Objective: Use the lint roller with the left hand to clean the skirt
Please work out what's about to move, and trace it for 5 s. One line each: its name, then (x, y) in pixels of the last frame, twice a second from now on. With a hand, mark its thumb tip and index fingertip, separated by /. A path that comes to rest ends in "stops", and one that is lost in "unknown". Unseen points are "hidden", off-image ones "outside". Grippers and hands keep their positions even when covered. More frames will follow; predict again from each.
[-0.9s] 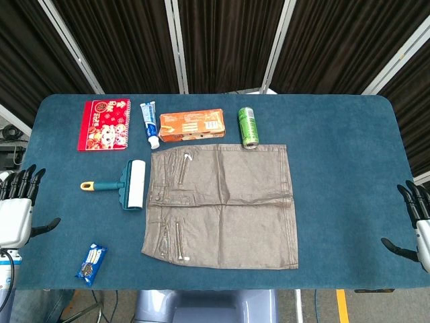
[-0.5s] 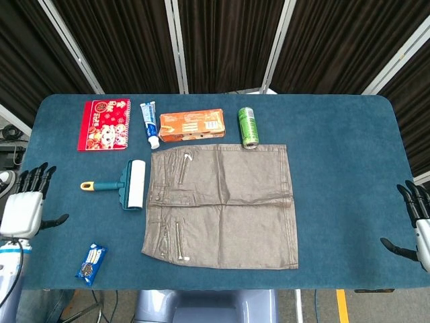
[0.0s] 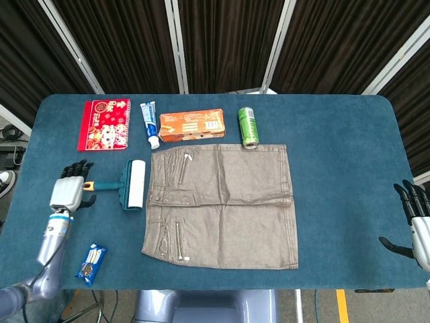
teal lint roller with white roll: (122, 185) (122, 185) (122, 185) (122, 185) (121, 185) (122, 180) (144, 176) (160, 182) (189, 194) (217, 208) (226, 216)
left robot hand: (95, 196)/(93, 164) (103, 193)/(104, 169) (110, 191)/(113, 174) (115, 190)/(117, 177) (115, 189)/(118, 178) (114, 185)/(117, 173) (133, 181)/(141, 166) (154, 186)/(162, 170) (187, 196)/(193, 183) (217, 206)/(223, 197) (225, 212)/(232, 205)
right robot hand: (379, 238)/(394, 184) (379, 239)/(392, 186) (378, 239)/(391, 186) (378, 240)/(391, 186) (377, 240)/(390, 187) (377, 240)/(390, 187) (379, 237)/(394, 184) (383, 235)/(400, 181) (389, 233)/(409, 180) (394, 232)/(417, 179) (396, 232)/(420, 179)

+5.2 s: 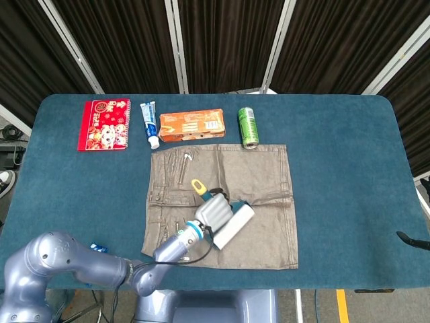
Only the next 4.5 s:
teal lint roller with white roll: (226, 217) (192, 196) (175, 188) (193, 199) (216, 213) (220, 213) (189, 196) (150, 183) (132, 183) (118, 184)
left robot hand: (225, 213)/(232, 206) (193, 194)/(199, 186) (177, 187)/(182, 179) (195, 197)/(201, 189) (218, 212)/(224, 204) (222, 213)/(228, 205) (189, 194)/(194, 186) (152, 183)/(157, 175) (132, 183)/(137, 174) (118, 184)/(122, 160)
right robot hand: (397, 233)/(421, 180) (394, 233)/(418, 180) (393, 233)/(415, 180) (394, 233)/(417, 179) (396, 232)/(421, 179) (396, 232)/(421, 179) (395, 233)/(419, 180) (392, 234)/(414, 180) (390, 236)/(410, 182) (388, 236)/(408, 182)

